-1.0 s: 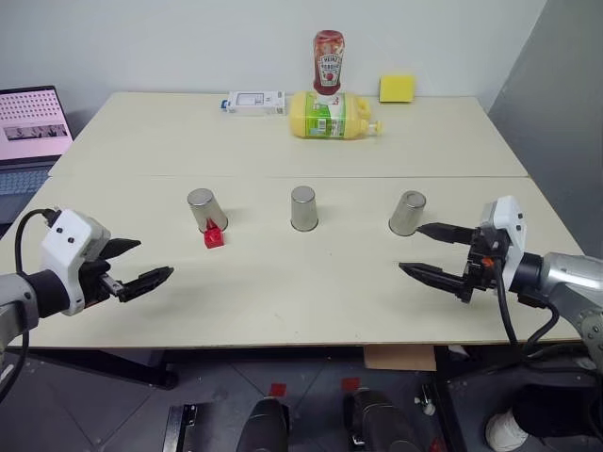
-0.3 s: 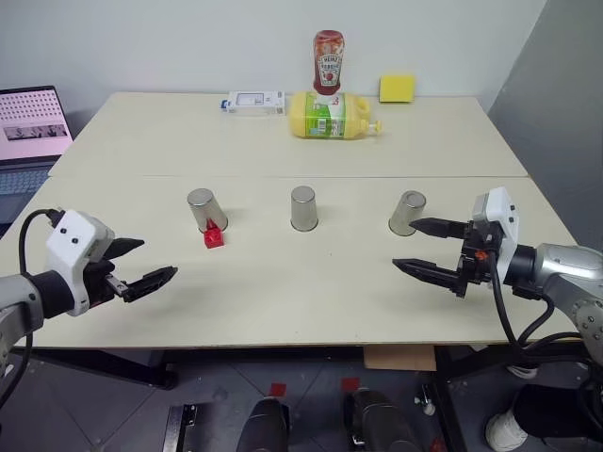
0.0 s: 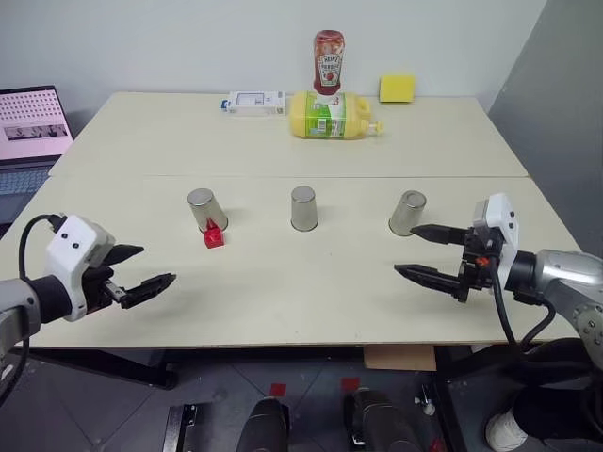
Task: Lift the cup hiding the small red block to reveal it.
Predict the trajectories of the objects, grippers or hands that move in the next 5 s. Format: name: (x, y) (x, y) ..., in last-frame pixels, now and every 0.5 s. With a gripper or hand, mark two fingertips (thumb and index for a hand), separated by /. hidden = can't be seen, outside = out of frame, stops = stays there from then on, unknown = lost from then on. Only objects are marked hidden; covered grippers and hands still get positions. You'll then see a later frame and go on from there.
steel cup: (207, 210) (207, 210) (207, 210) (207, 210) (220, 209) (252, 205) (283, 201) (310, 211) stops
steel cup: (303, 208) (303, 208) (303, 208) (303, 208) (291, 208) (260, 209) (230, 210) (205, 207) (205, 207) (205, 207) hidden
left gripper: (144, 249)/(176, 276) (141, 246)/(173, 273) (142, 246)/(174, 273) (144, 248)/(176, 275) (143, 250)/(175, 276) (143, 250)/(175, 276) (142, 250)/(174, 276) (162, 239)/(192, 266) (208, 221)/(234, 249) (255, 200)/(278, 227) (300, 187)/(320, 209)
right gripper: (410, 230)/(394, 266) (408, 238)/(393, 275) (410, 239)/(395, 276) (409, 236)/(394, 273) (409, 234)/(394, 272) (409, 233)/(393, 270) (409, 232)/(393, 269) (406, 229)/(389, 265) (398, 222)/(379, 257) (391, 223)/(371, 256) (386, 231)/(365, 264)
hand on the left: outside outside outside outside outside outside (226, 205)/(201, 218) (216, 204)/(188, 215) outside outside outside
hand on the right: outside outside outside outside outside outside (305, 202)/(282, 190) (324, 215)/(300, 198) outside outside outside

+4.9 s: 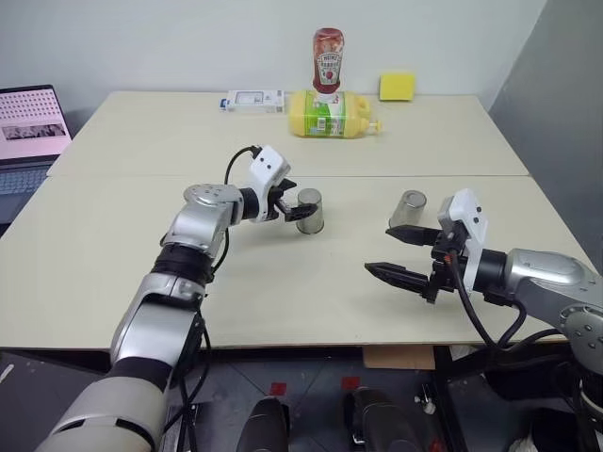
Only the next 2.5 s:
steel cup: (310, 211) (310, 211) (278, 217) (252, 221) stops
left gripper: (297, 185)/(318, 207) (312, 195)/(330, 216) (276, 199)/(297, 218) (248, 201)/(271, 221) (242, 171)/(272, 192) (193, 197)/(219, 233)
right gripper: (385, 232)/(365, 266) (389, 230)/(367, 260) (388, 233)/(365, 264) (386, 235)/(365, 266) (385, 232)/(363, 263) (393, 217)/(373, 253)

